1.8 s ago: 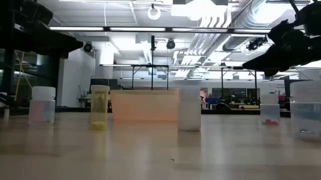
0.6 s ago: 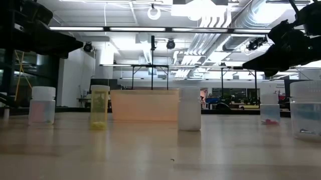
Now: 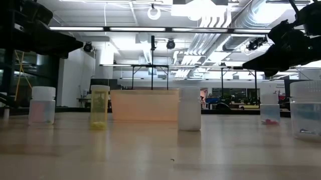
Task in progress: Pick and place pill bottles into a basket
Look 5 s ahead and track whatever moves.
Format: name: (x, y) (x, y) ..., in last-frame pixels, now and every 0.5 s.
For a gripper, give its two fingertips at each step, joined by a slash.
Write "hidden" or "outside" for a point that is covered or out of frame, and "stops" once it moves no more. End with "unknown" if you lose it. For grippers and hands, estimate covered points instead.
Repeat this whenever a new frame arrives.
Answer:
small clear bottle with red pills: (270, 109) (270, 109) (270, 109) (270, 109) (270, 109) (270, 109) (270, 109) (270, 109) (270, 109) (269, 109) (242, 86)
robot's right gripper: (243, 67)/(243, 67) (243, 67)/(243, 67) (243, 67)/(243, 67) (243, 67)/(243, 67) (240, 50)/(240, 51) (235, 46)/(230, 52) (237, 37)/(229, 46) (252, 66)/(242, 74) (271, 93)/(259, 97) (273, 106)/(264, 108) (254, 91)/(250, 93)

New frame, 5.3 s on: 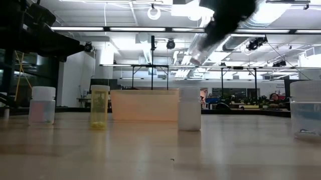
small clear bottle with red pills: (202, 52) (174, 69) (176, 93) (177, 102) hidden hidden hidden hidden hidden hidden hidden
clear bottle with blue label: (308, 110) (308, 110) (308, 110) (308, 110) (308, 110) (308, 110) (308, 110) (308, 110) (309, 110) (310, 110) (265, 83)
robot's right gripper: (200, 47)/(197, 50) (173, 70)/(171, 72) (177, 94)/(173, 95) (177, 92)/(172, 95) (167, 58)/(163, 63) (218, 45)/(211, 55) (273, 38)/(256, 57) outside/(295, 92) outside/(291, 100) outside/(300, 99) (297, 70)/(282, 79)

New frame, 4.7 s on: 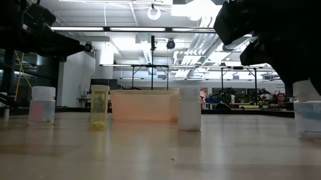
clear bottle with blue label: (310, 109) (235, 65) (170, 64) (172, 91) (174, 92) (177, 93) hidden hidden hidden hidden hidden
robot's right gripper: (320, 94)/(302, 99) (239, 53)/(231, 60) (172, 59)/(170, 60) (172, 85)/(170, 86) (178, 86)/(174, 88) (177, 88)/(174, 89) (181, 99)/(178, 100) (181, 91)/(177, 92) (166, 38)/(162, 45) (176, 48)/(171, 53) (178, 53)/(172, 59)

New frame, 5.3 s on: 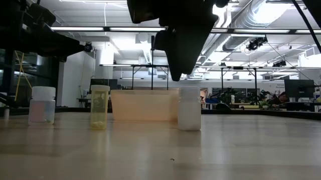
white pill bottle: (190, 109) (190, 109) (190, 109) (184, 102) (155, 69) (164, 74) (165, 79) (170, 80) (165, 90) (160, 100) hidden
robot's right gripper: (186, 73)/(176, 80) (199, 93)/(188, 96) (197, 103)/(187, 104) (191, 102)/(185, 103) (152, 57)/(149, 60) (164, 72)/(164, 74) (166, 76)/(165, 78) (171, 77)/(170, 79) (159, 85)/(158, 86) (158, 99)/(157, 100) (157, 99)/(157, 100)

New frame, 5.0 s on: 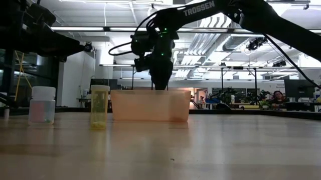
robot's left gripper: (84, 48)/(78, 43) (84, 48)/(78, 43) (84, 48)/(78, 43) (84, 48)/(78, 43) (84, 48)/(78, 43) (84, 47)/(78, 41) (78, 0)/outside outside (105, 20)/outside (69, 62)/(74, 43) (57, 68)/(54, 55)
robot's right gripper: (157, 99)/(157, 100) (157, 41)/(157, 45) (167, 53)/(167, 54) (220, 36)/(220, 37) (242, 35)/(242, 35) (242, 44)/(242, 45) (242, 49)/(242, 49) (242, 51)/(242, 51) (242, 51)/(242, 51) (243, 53)/(243, 53) (243, 56)/(243, 56)

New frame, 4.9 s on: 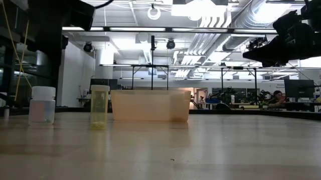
bottle with pink and blue label: (42, 106) (42, 106) (42, 106) (42, 106) (57, 94) (95, 65) (130, 64) (141, 88) hidden hidden hidden
robot's left gripper: (59, 66)/(59, 51) (65, 78)/(51, 72) (61, 87)/(46, 84) (58, 97)/(43, 98) (57, 97)/(45, 98) (76, 72)/(65, 70) (142, 50)/(140, 47) (143, 87)/(142, 86) (141, 101)/(139, 101) (140, 78)/(139, 76) (94, 66)/(96, 61)
robot's right gripper: (243, 55)/(243, 55) (243, 58)/(243, 58) (244, 61)/(244, 61) stops

